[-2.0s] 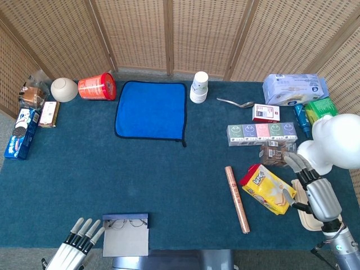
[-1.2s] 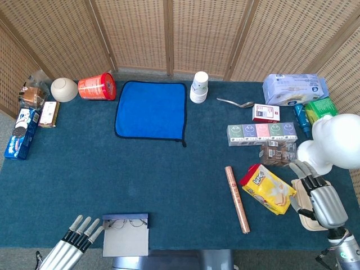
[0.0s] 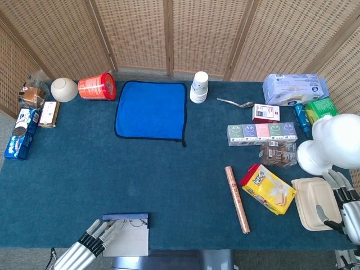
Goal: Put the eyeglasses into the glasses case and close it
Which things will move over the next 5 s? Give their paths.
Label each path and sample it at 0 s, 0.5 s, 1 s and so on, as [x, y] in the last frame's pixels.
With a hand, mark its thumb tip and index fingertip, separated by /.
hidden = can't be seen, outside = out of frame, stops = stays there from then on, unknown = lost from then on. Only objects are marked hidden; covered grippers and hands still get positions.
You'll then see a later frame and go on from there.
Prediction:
dark blue glasses case: [126, 233] [126, 233] [126, 233] [126, 233] [126, 230] [127, 227] [127, 225] [127, 225] [128, 224] [129, 220] [130, 217]
thin-framed eyeglasses: [128, 223] [128, 223] [128, 223] [128, 222] [128, 221] [129, 220] [130, 218] [130, 218] [131, 217] [132, 216] [133, 214]
left robot hand: [107, 250]/[118, 229] [112, 251]/[120, 239] [114, 249]/[125, 237] [116, 247]/[128, 234] [116, 244]/[126, 232] [115, 238]/[127, 224] [114, 233]/[126, 216] [113, 231]/[123, 212] [111, 230]/[121, 209] [110, 225]/[119, 202] [111, 220]/[116, 194]
right robot hand: [318, 205]/[323, 173] [321, 206]/[327, 174] [324, 208]/[331, 175] [326, 209]/[334, 176] [326, 211]/[333, 179] [326, 213]/[333, 180] [326, 213]/[333, 180] [326, 213]/[333, 180] [325, 213]/[332, 180] [326, 212]/[333, 180] [328, 213]/[335, 180]

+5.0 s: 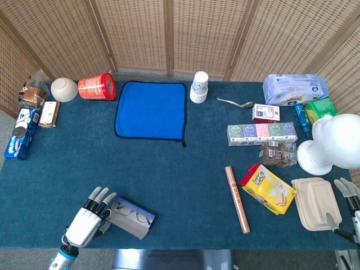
dark blue glasses case: [130, 217] [132, 215] [132, 214] [133, 212] [133, 212] [133, 212] [133, 212] [133, 212] [136, 211] [130, 199] [124, 186]
left robot hand: [111, 220]/[116, 194] [111, 215]/[114, 206] [114, 210]/[117, 198] [116, 204]/[120, 186] [114, 199]/[119, 178] [112, 207]/[116, 182] [116, 218]/[122, 189] [125, 220]/[134, 190] [134, 219]/[139, 195] [132, 208]/[131, 187] [125, 195]/[125, 170]
right robot hand: [328, 213]/[335, 180] [330, 214]/[337, 181] [332, 214]/[340, 182] [335, 215]/[344, 182] [335, 215]/[344, 182] [334, 213]/[343, 180] [336, 212]/[346, 179] [340, 212]/[352, 179] [346, 214]/[358, 180] [346, 213]/[359, 179] [342, 210]/[355, 176]

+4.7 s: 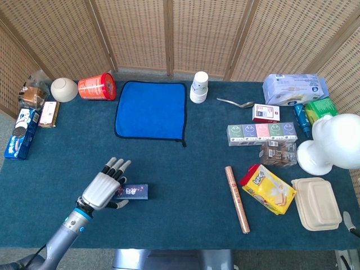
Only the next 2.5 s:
dark blue glasses case: [126, 192] [123, 182] [121, 178] stops
left robot hand: [128, 201]/[125, 179] [122, 192]/[125, 164] [107, 190]/[108, 158] [74, 203]/[63, 171] [48, 211]/[29, 180] [39, 211]/[16, 181]
right robot hand: [345, 212]/[359, 178] [340, 208]/[353, 175] [335, 204]/[345, 171] [324, 200]/[332, 167] [316, 197]/[321, 164] [312, 195]/[316, 163]

